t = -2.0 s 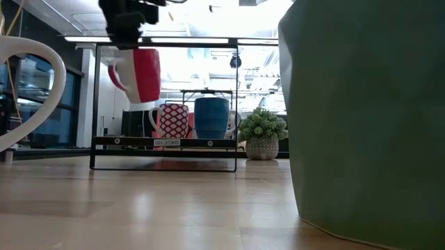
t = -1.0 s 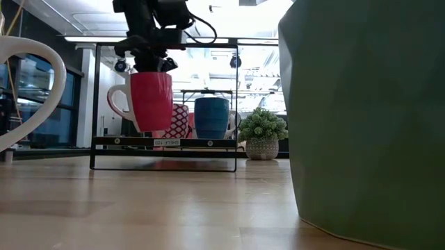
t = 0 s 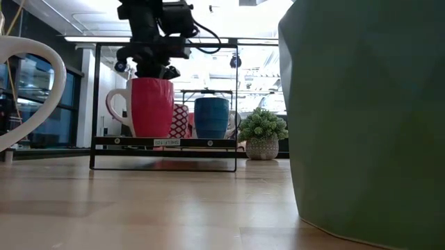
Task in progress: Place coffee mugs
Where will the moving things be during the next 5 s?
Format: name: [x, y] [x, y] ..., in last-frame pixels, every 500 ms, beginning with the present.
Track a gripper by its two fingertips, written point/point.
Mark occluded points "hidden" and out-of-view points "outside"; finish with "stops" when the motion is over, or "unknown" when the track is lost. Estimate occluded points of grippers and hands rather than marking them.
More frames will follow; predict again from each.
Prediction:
robot's left gripper: [162, 104]/[162, 104] [166, 101]/[164, 101] [167, 101]/[163, 101] [163, 101]/[159, 101] [162, 73]/[159, 72] [128, 45]/[126, 41] [85, 33]/[82, 26] [58, 58]/[53, 45] [30, 75]/[10, 52] [45, 32]/[17, 18] outside
robot's right gripper: [354, 73]/[348, 77] [354, 73]/[348, 78] [354, 73]/[348, 77] [355, 75]/[348, 79] [354, 74]/[348, 78] [354, 72]/[347, 76] [349, 69]/[344, 74] [348, 69]/[343, 74] [348, 69]/[343, 74] [346, 55]/[341, 60] [365, 39]/[356, 43]

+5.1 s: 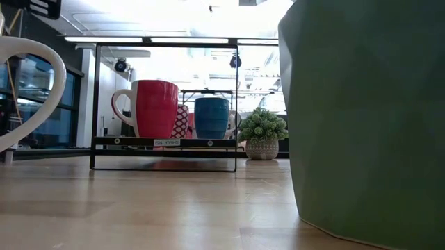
robot's right gripper: [357, 43]/[349, 47] [371, 31]/[362, 37] [443, 25]/[432, 36] outside outside outside outside outside outside outside outside

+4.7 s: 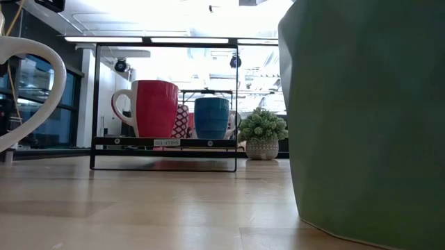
blue and white floral mug: hidden hidden hidden [280, 55] [261, 53] [235, 75] [224, 89] [217, 100] [214, 106] [213, 110] [213, 111]
robot's right gripper: outside outside [399, 127]/[399, 127] [290, 71]/[290, 71] [257, 67]/[257, 67] [229, 92]/[229, 92] [216, 109]/[216, 109] [211, 115]/[211, 115] [211, 119]/[211, 119] [211, 118]/[211, 118] [211, 122]/[211, 122]

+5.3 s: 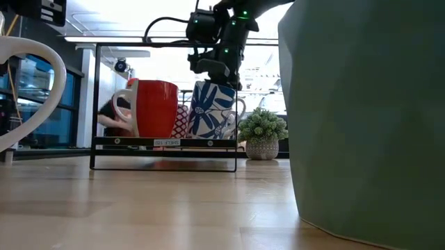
robot's left gripper: outside outside outside outside [38, 4]/outside [38, 8]/outside [38, 9]/[12, 1] [38, 11]/[12, 3] [38, 12]/[12, 4] [38, 19]/[12, 11] [38, 20]/[12, 12]
robot's right gripper: [212, 123]/[212, 123] [211, 123]/[212, 123] [204, 106]/[206, 106] [209, 86]/[211, 88] [163, 69]/[164, 72] [151, 81]/[152, 84] [145, 90]/[146, 91] [148, 100]/[148, 101] [150, 100]/[151, 101] [135, 88]/[136, 88] [135, 92]/[136, 93]

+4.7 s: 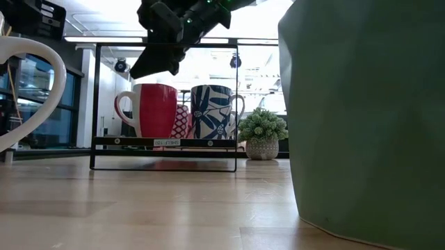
red and white mug: [149, 110] [149, 110] [154, 113] [154, 114] [154, 114] [154, 114] [154, 114] [154, 114] [155, 114] [158, 114] [164, 115]
robot's right gripper: [134, 87]/[135, 88] [136, 95]/[137, 96] [146, 101]/[147, 102] [148, 102]/[149, 103] [132, 86]/[132, 87] [133, 86]/[134, 87] [134, 87]/[134, 88] [130, 91]/[131, 92] [136, 96]/[137, 96] [142, 99]/[143, 100] [148, 102]/[149, 102]

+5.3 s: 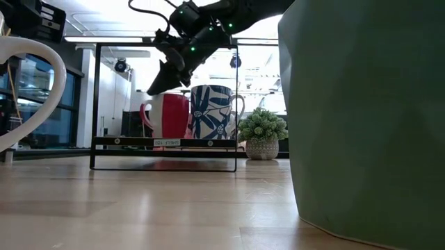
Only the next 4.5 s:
robot's right gripper: [151, 102]/[151, 103] [146, 103]/[147, 103] [156, 106]/[156, 106] [152, 100]/[153, 100] [167, 105]/[167, 105] [166, 103]/[167, 104] [168, 104]/[169, 104] [167, 102]/[167, 102] [156, 94]/[157, 95] [222, 66]/[222, 66]

